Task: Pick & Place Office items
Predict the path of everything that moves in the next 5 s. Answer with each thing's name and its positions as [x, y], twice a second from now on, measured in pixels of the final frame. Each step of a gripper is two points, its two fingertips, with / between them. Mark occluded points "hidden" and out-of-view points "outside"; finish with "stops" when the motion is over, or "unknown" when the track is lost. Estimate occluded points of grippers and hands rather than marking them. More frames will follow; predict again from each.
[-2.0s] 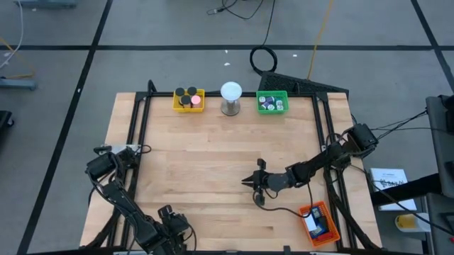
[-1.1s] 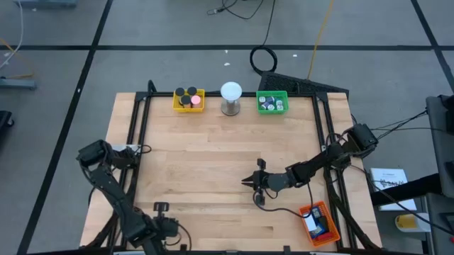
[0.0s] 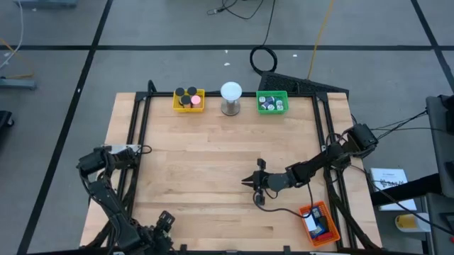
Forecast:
small cylindrical battery: hidden hidden hidden [203, 206] [227, 182] [246, 162] [245, 160] [247, 153] [261, 118] [270, 104] [272, 103]
robot's left gripper: [169, 227]/[162, 237] [170, 223]/[166, 233] [177, 223]/[176, 229] [206, 201]/[206, 207] [239, 168]/[239, 174] [246, 159]/[248, 164] [246, 157]/[248, 162] [247, 153]/[251, 164] [231, 147]/[234, 157] [219, 146]/[220, 151] [219, 147]/[220, 151]
robot's right gripper: [241, 183]/[241, 181] [241, 183]/[241, 181] [241, 183]/[241, 181] [241, 183]/[242, 181] [247, 173]/[248, 171] [246, 165]/[250, 161] [246, 159]/[248, 157] [247, 158]/[247, 158] [259, 139]/[259, 139] [272, 103]/[273, 102] [278, 98]/[279, 98]

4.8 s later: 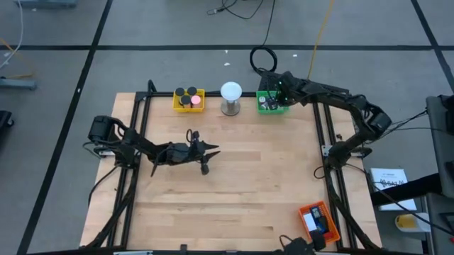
robot's left gripper: [219, 147]/[220, 151] [219, 147]/[220, 151] [219, 147]/[220, 151] [209, 140]/[210, 143] [194, 140]/[194, 140] [190, 132]/[190, 132] [185, 128]/[185, 128] [182, 129]/[182, 129] [176, 132]/[176, 133] [175, 128]/[175, 129] [175, 127]/[175, 128]
robot's right gripper: [278, 99]/[279, 99] [276, 100]/[277, 99] [277, 101]/[277, 101] [275, 95]/[279, 93] [263, 112]/[263, 112] [271, 116]/[271, 116] [279, 123]/[279, 123] [282, 124]/[282, 124] [283, 136]/[283, 136] [284, 134]/[284, 134] [286, 129]/[286, 129]

